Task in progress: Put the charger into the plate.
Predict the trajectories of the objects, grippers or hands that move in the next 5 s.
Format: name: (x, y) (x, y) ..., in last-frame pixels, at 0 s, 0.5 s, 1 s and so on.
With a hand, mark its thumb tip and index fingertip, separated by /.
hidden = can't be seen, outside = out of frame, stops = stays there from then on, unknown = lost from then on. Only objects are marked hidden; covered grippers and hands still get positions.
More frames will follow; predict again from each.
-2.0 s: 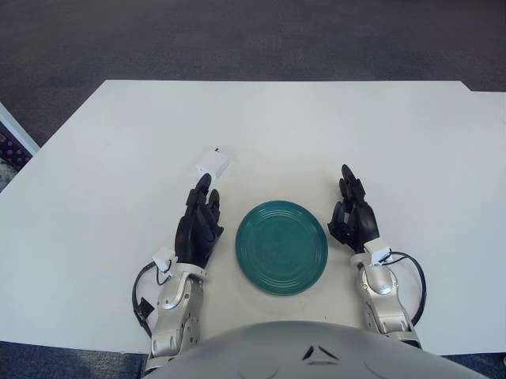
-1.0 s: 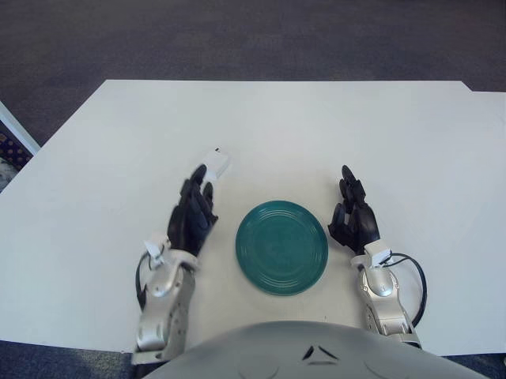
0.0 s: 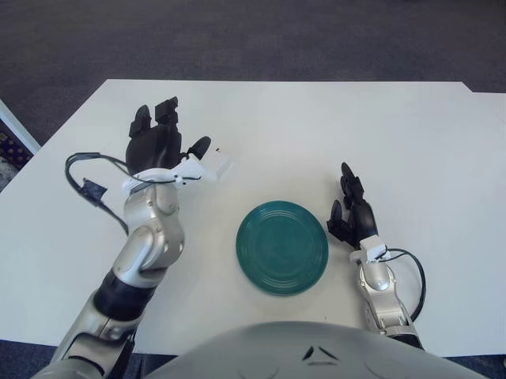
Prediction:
left robot hand: (208, 137)/(176, 98) (219, 141)/(193, 99) (233, 159)/(221, 112) (228, 184)/(236, 139) (220, 186)/(230, 142) (219, 178)/(227, 132) (213, 171)/(218, 125) (214, 168)/(219, 124) (218, 174)/(224, 131) (221, 181)/(230, 139) (221, 185)/(232, 145)
right robot hand: (336, 200)/(344, 163) (334, 195)/(341, 159) (333, 194)/(338, 157) (331, 192)/(336, 153) (333, 192)/(335, 152) (346, 199)/(350, 164) (342, 201)/(349, 167) (346, 198)/(354, 167) stops

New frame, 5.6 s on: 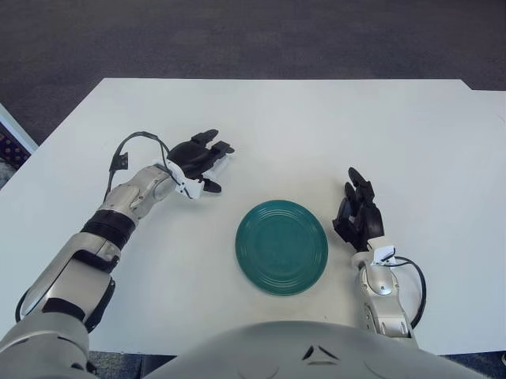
left robot hand: (221, 190)/(234, 151) (217, 187)/(230, 147) (212, 183)/(227, 143) (208, 181)/(225, 142) (207, 186)/(229, 148) (203, 188)/(230, 150) (198, 186)/(227, 149) (197, 183)/(224, 147) (196, 181)/(219, 144) (201, 179)/(221, 143) (207, 179)/(225, 142)
right robot hand: (345, 197)/(351, 167) (342, 198)/(348, 167) (340, 198)/(344, 167) (339, 199)/(342, 167) (342, 203)/(346, 164) (338, 204)/(340, 167) (341, 202)/(344, 167) (342, 202)/(343, 167) (341, 202)/(337, 166) (336, 210)/(328, 172) (345, 212)/(341, 176)

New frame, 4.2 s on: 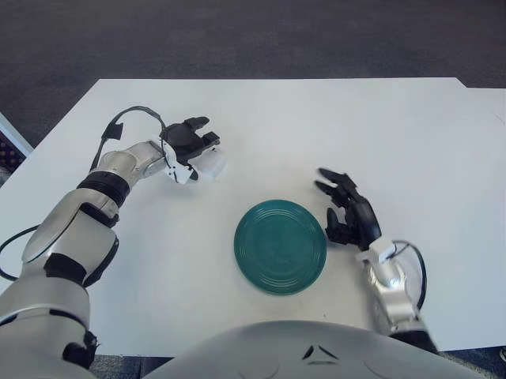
left robot hand: (197, 179)/(219, 143) (203, 179)/(223, 142) (209, 178)/(227, 142) (212, 177)/(229, 141) (212, 178)/(228, 142) (213, 180)/(229, 145) (212, 183)/(229, 150) (211, 185)/(228, 152) (210, 186)/(227, 152) (210, 184)/(225, 153) (208, 180)/(223, 152)
right robot hand: (330, 208)/(319, 169) (340, 212)/(334, 175) (347, 210)/(342, 174) (338, 207)/(345, 171) (337, 207)/(348, 172) (341, 210)/(348, 175) (348, 209)/(354, 175) (360, 200)/(363, 164) (361, 192)/(362, 157) (366, 195)/(367, 158) (372, 199)/(375, 161)

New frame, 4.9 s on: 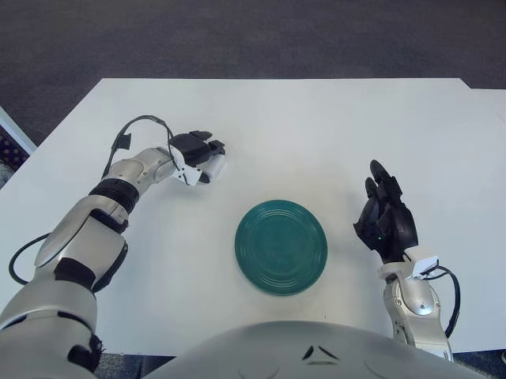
white charger: (210, 164) (207, 159) (205, 156) (206, 156) (207, 156) (208, 156) (213, 148) (219, 141) (224, 136) (236, 149) (250, 164)
left robot hand: (209, 182)/(224, 153) (205, 174)/(222, 147) (202, 167)/(220, 143) (203, 168)/(221, 144) (204, 168)/(222, 144) (206, 168)/(222, 144) (211, 162)/(228, 136) (217, 156)/(235, 129) (222, 152)/(240, 124) (232, 166)/(254, 137) (241, 180)/(270, 153)
right robot hand: (371, 198)/(373, 160) (379, 204)/(380, 163) (389, 211)/(389, 167) (395, 212)/(396, 165) (395, 210)/(396, 163) (391, 208)/(391, 162) (388, 210)/(389, 165) (385, 212)/(387, 168) (382, 214)/(385, 170) (378, 214)/(380, 170) (376, 214)/(379, 171)

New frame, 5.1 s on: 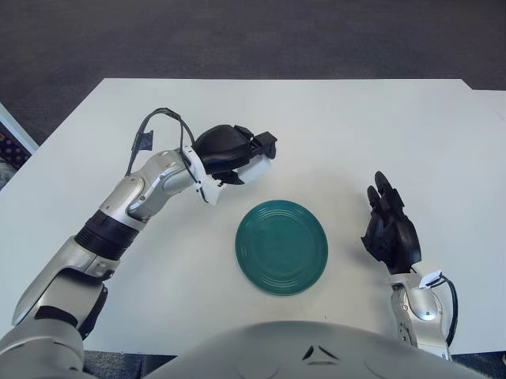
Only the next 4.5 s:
white charger: (253, 167) (266, 178) (278, 190) (279, 216) (276, 228) (275, 238) (278, 240) (283, 246) (284, 252) (285, 253)
left robot hand: (243, 183)/(273, 156) (253, 194)/(289, 170) (262, 205)/(304, 185) (263, 229)/(305, 215) (258, 240)/(301, 229) (256, 250)/(300, 240) (262, 255)/(303, 238) (270, 261)/(308, 228) (272, 263)/(309, 212) (272, 259)/(308, 204)
right robot hand: (376, 214)/(379, 171) (367, 217)/(371, 171) (359, 220)/(364, 171) (356, 219)/(360, 169) (353, 219)/(358, 169) (353, 217)/(357, 168) (352, 216)/(357, 167) (357, 216)/(361, 167) (364, 209)/(364, 165) (365, 203)/(363, 163)

